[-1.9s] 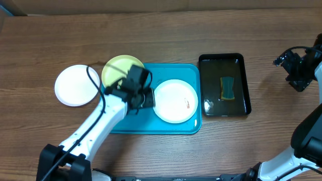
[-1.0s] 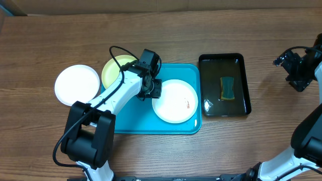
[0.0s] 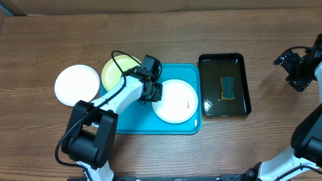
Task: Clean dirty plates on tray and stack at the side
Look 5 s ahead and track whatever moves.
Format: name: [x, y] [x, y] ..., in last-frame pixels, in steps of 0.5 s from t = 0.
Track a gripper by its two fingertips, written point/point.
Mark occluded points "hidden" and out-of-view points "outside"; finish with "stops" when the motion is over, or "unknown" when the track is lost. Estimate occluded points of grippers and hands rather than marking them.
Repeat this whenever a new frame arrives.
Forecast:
white plate: [175, 101] [173, 99] [171, 97] [168, 96] [169, 95] stops
robot's left gripper: [152, 96]/[156, 97] [150, 98]/[150, 98] [144, 95]/[148, 95] [142, 98]/[149, 97] [148, 96]/[148, 96] [147, 96]/[149, 96] stops
robot's right gripper: [274, 64]/[289, 82] [274, 64]/[289, 82] [274, 64]/[289, 82] [274, 64]/[289, 82] [274, 62]/[289, 80] [246, 74]/[269, 87] [225, 80]/[245, 83] [216, 94]/[232, 95] [219, 99]/[227, 100] [213, 98]/[236, 103] [224, 99]/[225, 99]

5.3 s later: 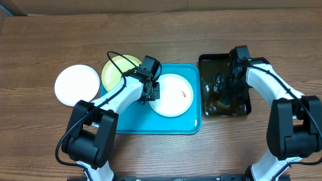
green and yellow sponge: [225, 97] [226, 98] [224, 98] [225, 98] [227, 97] [230, 93] [225, 89] [208, 88] [192, 87] [187, 89] [188, 93]
robot's right gripper: [217, 90]/[235, 96] [225, 87]/[235, 90] [217, 83]/[240, 89] [217, 95]/[239, 102] [227, 99]/[227, 99] [233, 89]/[233, 89] [233, 88]/[233, 88] [229, 86]/[229, 86] [198, 85]/[198, 85] [192, 88]/[192, 88] [190, 89]/[192, 88]

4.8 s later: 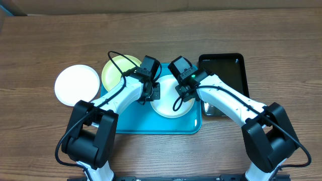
green and yellow sponge: [188, 93] [188, 94] [186, 95] [184, 95] [185, 96] [187, 97] [184, 98] [183, 79] [220, 84] [232, 92] [233, 92]
robot's right gripper: [190, 90]/[193, 88] [186, 92]/[194, 87] [185, 88]/[192, 84] [185, 95]/[193, 91] [191, 94]/[191, 93] [187, 96]/[187, 96] [181, 98]/[181, 98] [176, 83]/[176, 83] [225, 83]/[225, 83] [218, 91]/[240, 94] [221, 67]/[245, 70]

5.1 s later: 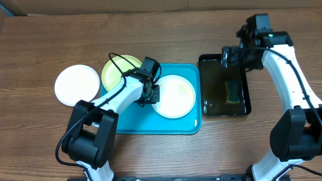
white plate: [174, 97] [173, 99] [173, 101] [178, 80] [183, 69] [202, 66] [219, 62] [221, 54] [220, 51] [224, 54] [207, 63]
robot's left gripper: [147, 100]/[152, 99] [151, 102]/[152, 102] [151, 99]/[151, 99] [154, 80]/[154, 80] [159, 69]/[159, 69] [185, 64]/[185, 64] [197, 59]/[197, 59] [203, 50]/[203, 50] [206, 47]/[206, 47] [211, 47]/[212, 47] [194, 57]/[194, 57]
robot's right gripper: [221, 60]/[245, 62] [221, 56]/[245, 59] [221, 56]/[245, 59] [221, 56]/[245, 59] [227, 49]/[251, 54] [284, 54]/[303, 71] [295, 57]/[312, 75] stops

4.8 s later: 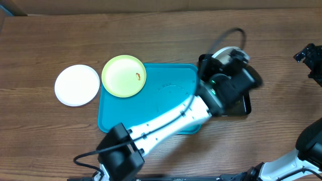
white plate: [226, 65] [180, 60] [92, 69] [78, 84] stops
yellow-green plate: [124, 76] [124, 76] [124, 76] [124, 76] [124, 76] [124, 76] [124, 76] [124, 76] [124, 76] [132, 80] [143, 86]
robot's left gripper: [207, 58]/[207, 58] [149, 58]/[149, 58] [70, 83]/[70, 83] [50, 101]/[50, 101] [60, 93]/[67, 84] [93, 74]/[102, 70] [99, 72]/[104, 70] [98, 75]/[103, 74] [100, 76]/[105, 74] [109, 74]/[113, 73] [123, 84]/[127, 83]

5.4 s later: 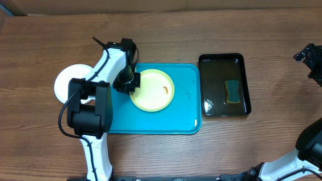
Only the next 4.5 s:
yellow-green plate: [152, 90] [156, 90] [159, 89] stops
robot's left gripper: [130, 94]/[132, 94] [135, 95]/[136, 95] [138, 92]/[138, 92] stops
robot's right gripper: [295, 57]/[312, 75] [295, 57]/[312, 75] [296, 55]/[313, 73] [281, 60]/[292, 74] [229, 80]/[245, 84] [229, 88]/[244, 91] [231, 95]/[233, 95] [220, 90]/[242, 93] [223, 86]/[234, 88] [220, 86]/[232, 89]

